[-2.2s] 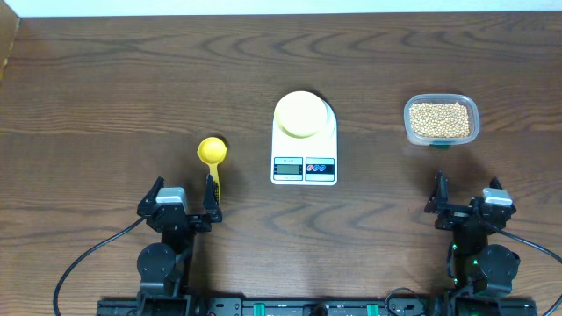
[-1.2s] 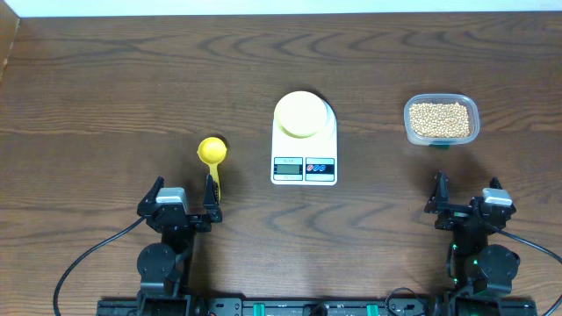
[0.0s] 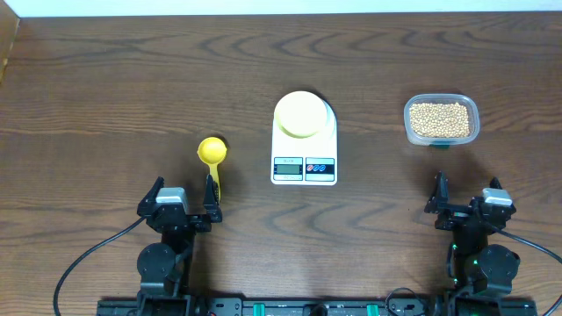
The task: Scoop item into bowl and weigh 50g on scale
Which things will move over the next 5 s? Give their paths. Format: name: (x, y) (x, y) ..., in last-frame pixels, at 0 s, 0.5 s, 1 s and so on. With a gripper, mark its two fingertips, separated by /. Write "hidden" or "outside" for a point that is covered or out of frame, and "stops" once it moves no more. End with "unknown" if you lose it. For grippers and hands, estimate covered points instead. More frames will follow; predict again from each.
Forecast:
robot's left gripper: (164, 178)/(209, 178) (164, 178)/(209, 178) (164, 178)/(209, 178) (164, 178)/(209, 178) (165, 180)/(210, 179) (161, 160)/(208, 158) (159, 151)/(207, 149) (166, 156)/(212, 154) (171, 160)/(214, 158) (166, 162)/(207, 158) (172, 157)/(212, 153)

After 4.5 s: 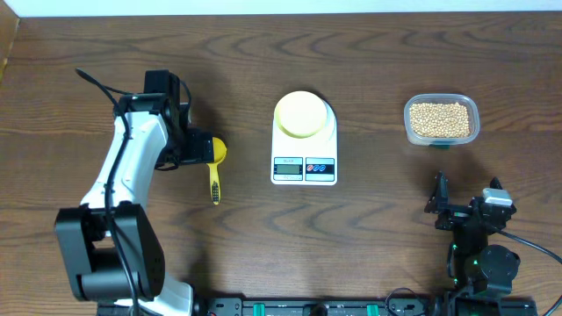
yellow measuring scoop: (212, 162) (213, 165) (213, 169) (214, 169) (213, 169) (211, 168) (209, 162) (208, 155) (208, 147) (207, 140) (213, 139)
robot's left gripper: (166, 162)/(207, 158) (172, 157)/(212, 153) (177, 164)/(215, 161) (177, 164)/(215, 161) (189, 160)/(203, 159) (195, 160)/(197, 160) (194, 158)/(196, 158) (185, 138)/(187, 138) (183, 133)/(184, 133) (183, 134)/(185, 134) (184, 148)/(185, 147)
robot's right gripper: (440, 173)/(490, 180) (440, 173)/(490, 180) (440, 173)/(490, 180) (440, 173)/(490, 180) (440, 173)/(490, 180) (440, 173)/(490, 180) (440, 173)/(490, 180) (441, 173)/(490, 180) (446, 169)/(498, 176) (448, 144)/(503, 145) (409, 98)/(434, 105)

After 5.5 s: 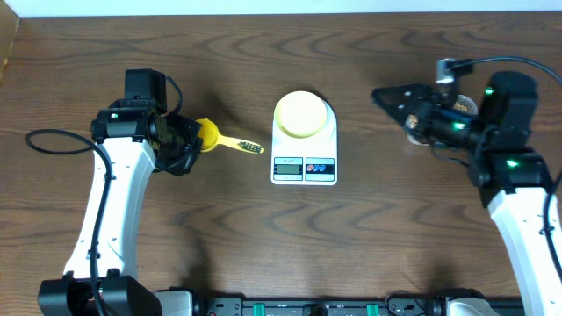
yellow measuring scoop: (220, 140) (237, 132) (260, 130) (282, 129) (283, 126) (288, 126) (292, 127) (296, 127) (303, 125) (319, 118) (345, 120)
robot's left gripper: (200, 149)/(200, 148) (223, 147)/(223, 146) (254, 150)/(255, 148) (270, 146)/(270, 144) (274, 145)/(274, 143) (278, 147)/(278, 145) (282, 146)/(282, 145) (285, 145)/(286, 144) (284, 167)/(287, 122) (267, 152)/(274, 106) (247, 142)/(276, 115)
robot's right gripper: (369, 95)/(382, 110) (324, 108)/(340, 120) (303, 116)/(322, 129) (302, 109)/(320, 119) (295, 109)/(310, 117) (300, 109)/(310, 114) (302, 111)/(312, 117) (308, 114)/(308, 114) (309, 114)/(309, 114) (326, 103)/(326, 103) (349, 108)/(349, 108)

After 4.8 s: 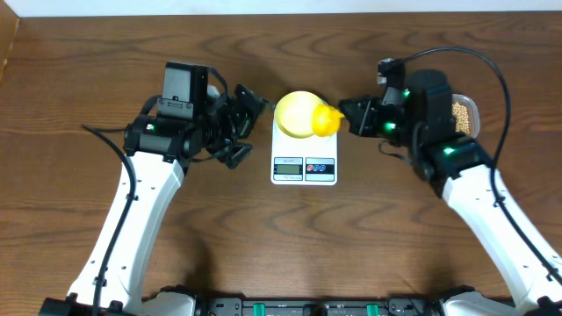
yellow measuring scoop: (333, 118) (361, 124) (380, 131) (394, 134) (403, 132) stops
robot's left gripper: (252, 143)/(272, 105) (233, 140)/(269, 123) (240, 135)/(242, 134) (253, 145)/(255, 145) (282, 158)/(283, 158) (295, 170)/(297, 170) (278, 175)/(316, 176) (271, 166)/(313, 169) stops
robot's right gripper: (342, 104)/(342, 104) (365, 104)/(365, 104) (382, 118)/(382, 118) (392, 117)/(392, 117) (402, 114)/(402, 114) stops

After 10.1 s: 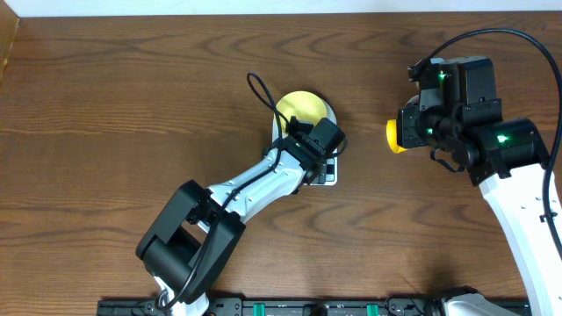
yellow measuring scoop: (402, 134) (402, 134) (402, 134) (402, 134) (402, 135) (402, 135) (402, 135) (403, 137) (404, 141) (408, 144) (412, 140)
robot's left gripper: (271, 163)/(310, 168) (271, 163)/(310, 168) (271, 163)/(310, 168) (271, 163)/(310, 168) (271, 163)/(310, 168) (271, 164)/(309, 168) (266, 168)/(304, 174) (265, 152)/(308, 157) (261, 150)/(305, 154) (252, 162)/(296, 167) (252, 161)/(296, 167)
robot's right gripper: (401, 116)/(401, 116) (401, 116)/(401, 116) (401, 116)/(401, 116) (401, 116)/(401, 116) (401, 117)/(401, 117) (401, 117)/(401, 117) (401, 117)/(401, 117) (401, 117)/(401, 117) (401, 121)/(401, 121) (403, 129)/(403, 129) (411, 115)/(411, 115)

